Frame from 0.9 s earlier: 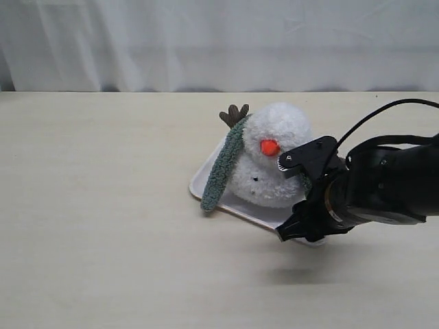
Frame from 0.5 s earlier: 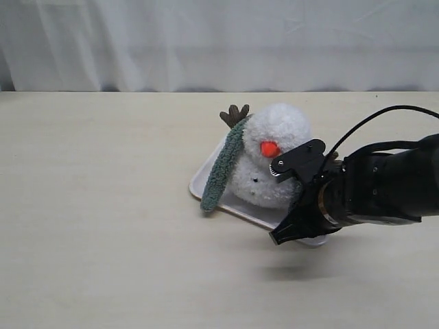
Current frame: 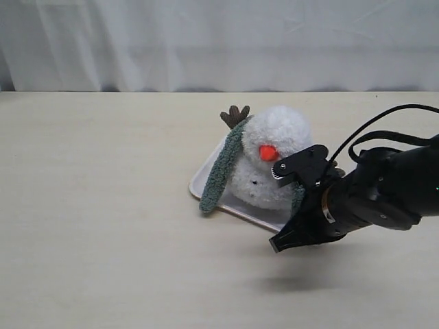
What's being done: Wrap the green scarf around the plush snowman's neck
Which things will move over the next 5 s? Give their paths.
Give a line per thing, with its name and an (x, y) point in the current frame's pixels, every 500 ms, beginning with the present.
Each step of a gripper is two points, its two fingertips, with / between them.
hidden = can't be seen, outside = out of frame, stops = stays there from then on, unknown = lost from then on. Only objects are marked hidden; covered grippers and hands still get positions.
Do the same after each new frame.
green scarf: (254, 172) (254, 171) (254, 171) (259, 174) (259, 174) (260, 176) (261, 178) stops
robot's right gripper: (303, 229)/(305, 227) (302, 241)/(305, 239) (288, 218)/(291, 217) (290, 242)/(315, 236) (286, 226)/(311, 220) (291, 235)/(294, 234) (287, 238)/(314, 229) (352, 212)/(380, 204) outside outside outside

